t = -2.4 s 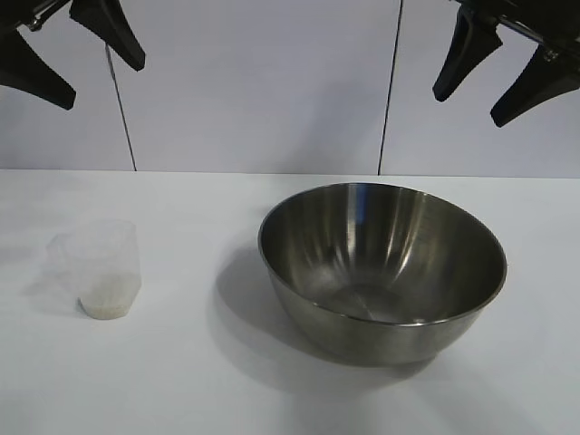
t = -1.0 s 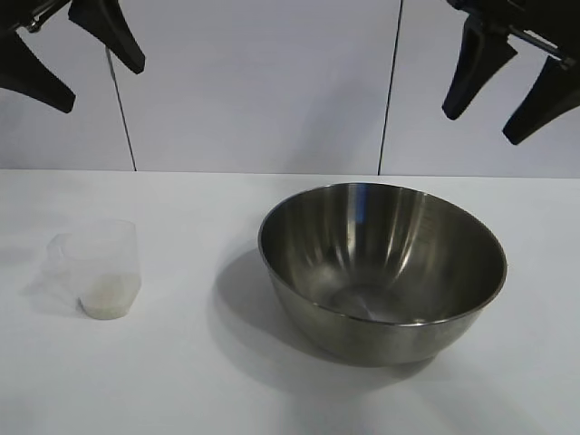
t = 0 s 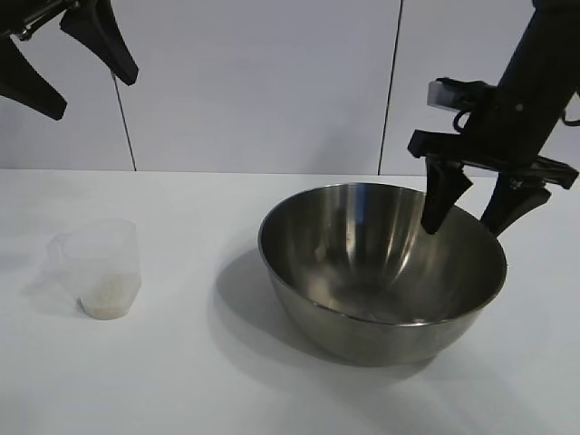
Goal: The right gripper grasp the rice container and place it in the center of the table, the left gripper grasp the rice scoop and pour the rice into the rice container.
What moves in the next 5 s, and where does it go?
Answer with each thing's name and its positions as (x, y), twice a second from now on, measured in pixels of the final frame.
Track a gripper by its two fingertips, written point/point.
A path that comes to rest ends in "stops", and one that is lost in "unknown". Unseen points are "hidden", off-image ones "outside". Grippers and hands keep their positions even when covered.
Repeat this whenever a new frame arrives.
stainless steel bowl: (382, 273) (370, 271) (345, 268) (319, 245) (302, 259) (290, 272) stops
left gripper: (131, 82)/(60, 118) (132, 82)/(60, 116) (132, 80)/(61, 115) (132, 80)/(60, 115) (132, 82)/(60, 116) (131, 83)/(60, 118) (131, 83)/(59, 118) (131, 83)/(59, 118) (126, 90)/(52, 121) (117, 99)/(42, 126) (74, 131)/(1, 139)
right gripper: (429, 232)/(486, 237) (411, 255)/(457, 251) (420, 260)/(438, 259) (405, 242)/(415, 243) (390, 252)/(401, 252) (372, 259)/(393, 259) (371, 241)/(419, 248) (405, 178)/(465, 192) (427, 123)/(490, 143) (439, 81)/(504, 104) (438, 81)/(503, 105)

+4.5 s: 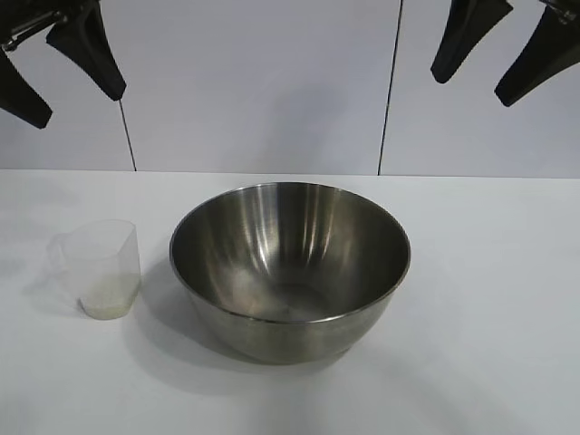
clear plastic rice scoop: (100, 267) (100, 267) (100, 267) (100, 267) (100, 267) (100, 267) (100, 267) (100, 267) (100, 267) (91, 265) (87, 263)
left gripper: (119, 98)/(43, 126) (76, 130)/(3, 138) (38, 135)/(0, 143) outside (57, 254)/(57, 262) (58, 270)/(57, 279) (57, 284)/(55, 295) (58, 293)/(56, 305) (65, 268)/(64, 279) (56, 249)/(58, 259) (50, 247)/(53, 256)

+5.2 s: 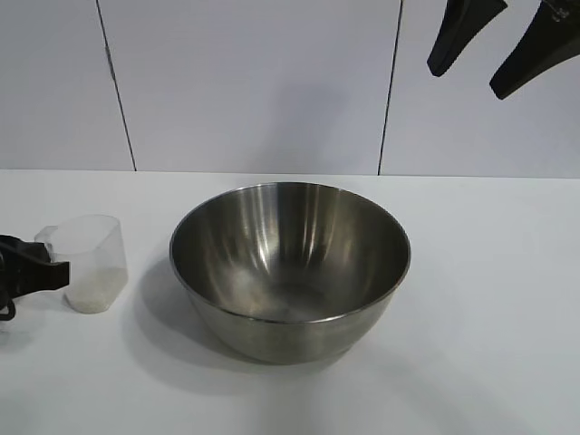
clear plastic rice scoop: (87, 262) (93, 241) (109, 203) (141, 172) (203, 152) (206, 157) (208, 140) (204, 138) (214, 123) (219, 104) (228, 92)
left gripper: (49, 247)/(53, 257) (52, 225)/(56, 236) (69, 182)/(71, 193) (104, 141)/(104, 152) (168, 114)/(167, 126) (177, 108)/(173, 119) (186, 88)/(181, 98) (189, 85)/(186, 94) (209, 67)/(207, 79) (220, 43)/(217, 56) (232, 26)/(230, 39)

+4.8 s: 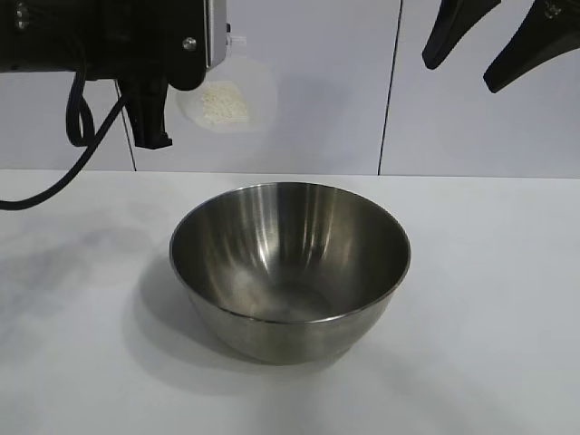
clear plastic rice scoop: (227, 93) (230, 90) (236, 85) (242, 77) (239, 68) (238, 72) (241, 87) (233, 99) (197, 84) (162, 68) (147, 29)
left gripper: (230, 28)/(228, 41) (235, 23)/(233, 35) (246, 17)/(245, 28) (260, 8)/(256, 19) (258, 1)/(254, 10) (256, 2)/(252, 13) (234, 28)/(232, 39) (204, 51)/(207, 60) (160, 51)/(162, 62) (115, 51)/(117, 65) (94, 22)/(98, 34)

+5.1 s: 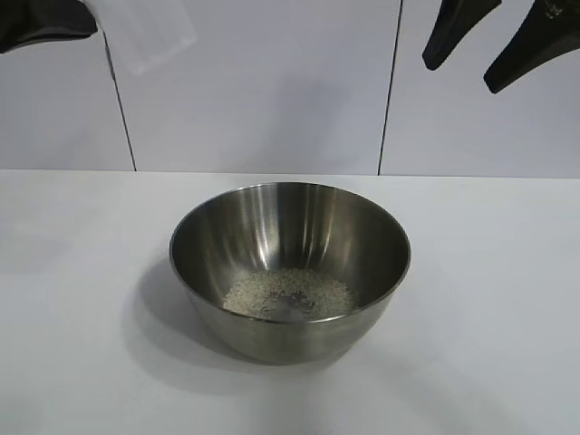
clear plastic rice scoop: (145, 22) (54, 107) (76, 191) (82, 268) (64, 257) (67, 267) stops
left gripper: (92, 17)/(95, 28) (11, 77)/(12, 91) (34, 164)/(34, 176) (45, 242)/(45, 253) (27, 235)/(27, 246) (30, 235)/(27, 248) (0, 236)/(0, 256) outside (56, 1)/(61, 28) (153, 4)/(144, 30) (233, 7)/(212, 32)
right gripper: (430, 68)/(492, 92) (428, 67)/(490, 91) (427, 66)/(489, 91) (426, 66)/(489, 91) (425, 64)/(488, 89) (423, 63)/(485, 87) (423, 62)/(485, 87) (422, 62)/(484, 86) (422, 62)/(483, 86) (420, 61)/(480, 87) (416, 59)/(476, 86)

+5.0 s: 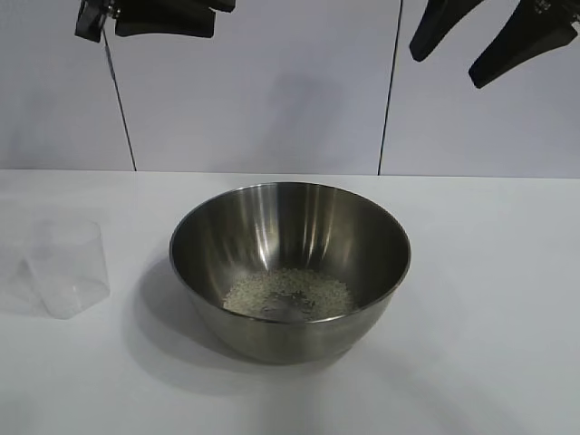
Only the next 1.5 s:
left gripper: (234, 6)/(213, 32) (227, 25)/(202, 52) (224, 71)/(190, 107) (222, 84)/(186, 121)

